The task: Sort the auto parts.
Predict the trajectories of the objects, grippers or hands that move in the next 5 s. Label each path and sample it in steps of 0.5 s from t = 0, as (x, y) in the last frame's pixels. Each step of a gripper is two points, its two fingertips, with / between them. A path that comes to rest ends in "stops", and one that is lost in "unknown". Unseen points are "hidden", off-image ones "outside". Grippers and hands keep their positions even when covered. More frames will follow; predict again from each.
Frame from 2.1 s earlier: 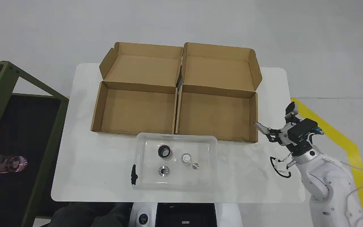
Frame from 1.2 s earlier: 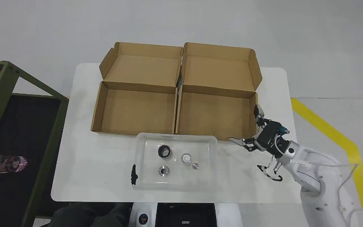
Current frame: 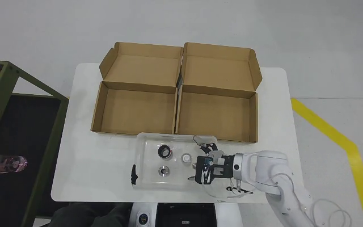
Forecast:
small white bottle: (187, 158) (187, 158) (187, 158) (185, 159) (182, 158) (184, 145) (187, 128) (190, 111) (192, 100) stops
robot's right gripper: (189, 181)/(193, 139) (184, 185)/(186, 144) (181, 176)/(183, 147) (179, 166)/(179, 155) (176, 166)/(176, 153) (177, 154)/(178, 140) (181, 133)/(184, 119) (186, 109)/(190, 98) (186, 99)/(191, 90) (186, 100)/(191, 91) (184, 111)/(199, 80)

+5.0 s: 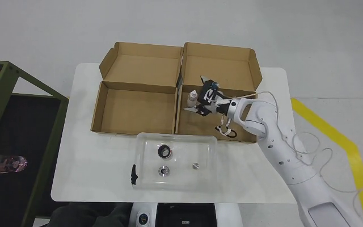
small silver metal fitting: (196, 166) hidden hidden hidden hidden (196, 166) (194, 167) (182, 162) (189, 133) (202, 113) hidden
robot's right gripper: (184, 111)/(199, 80) (184, 134)/(196, 94) (184, 166)/(188, 123) (187, 183)/(185, 142) (191, 187)/(188, 148) (193, 181)/(190, 157) (192, 169)/(192, 165) (179, 165)/(179, 161) (188, 133)/(189, 128) (199, 114)/(200, 110) (196, 111)/(198, 108)

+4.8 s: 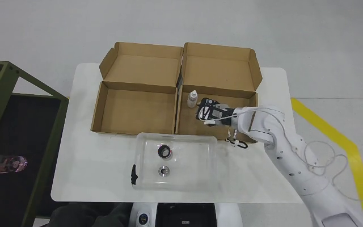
robot's right gripper: (196, 113)/(197, 109) (198, 111)/(199, 108) (196, 115)/(201, 104) (199, 113)/(206, 96) (189, 131)/(196, 106) (173, 160)/(173, 131) (161, 171)/(159, 143) (160, 168)/(158, 141) (162, 165)/(161, 141) (163, 165)/(162, 142) (160, 162)/(159, 146)

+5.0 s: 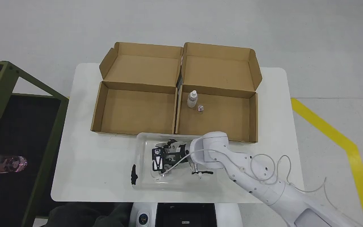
black cylindrical sleeve: (162, 153) (158, 154) (155, 155) (152, 146) (152, 124) (153, 106) (154, 102) (157, 100) (159, 102) hidden (162, 102)
robot's right gripper: (160, 162)/(159, 146) (158, 164)/(156, 148) (155, 164)/(154, 147) (152, 159)/(151, 141) (150, 134)/(151, 115) (151, 116)/(154, 99) (152, 109)/(155, 94) (154, 107)/(158, 93) (156, 110)/(162, 92) (147, 112)/(152, 87) (144, 133)/(146, 100)

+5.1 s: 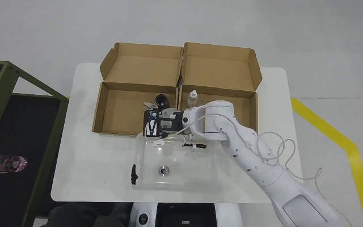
silver metal bushing: (164, 171) (164, 171) (164, 171) hidden hidden hidden (157, 166) (154, 154) (153, 135) (152, 118) (153, 114)
robot's right gripper: (145, 139)/(147, 104) (155, 163)/(152, 129) (163, 179)/(158, 147) (163, 185)/(158, 154) (164, 184)/(158, 157) (161, 178)/(158, 167) (155, 172)/(153, 160) (152, 162)/(150, 149) (150, 143)/(149, 130) (148, 125)/(149, 113) (150, 120)/(151, 110)

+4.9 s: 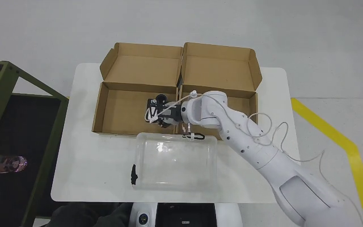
robot's right gripper: (149, 121)/(150, 110) (151, 122)/(153, 112) (154, 123)/(156, 112) (149, 123)/(151, 108) (146, 120)/(147, 101) (162, 132)/(166, 103) (190, 131)/(199, 102) (219, 130)/(239, 102) (238, 136)/(267, 111) (247, 137)/(277, 115) (247, 137)/(277, 115)

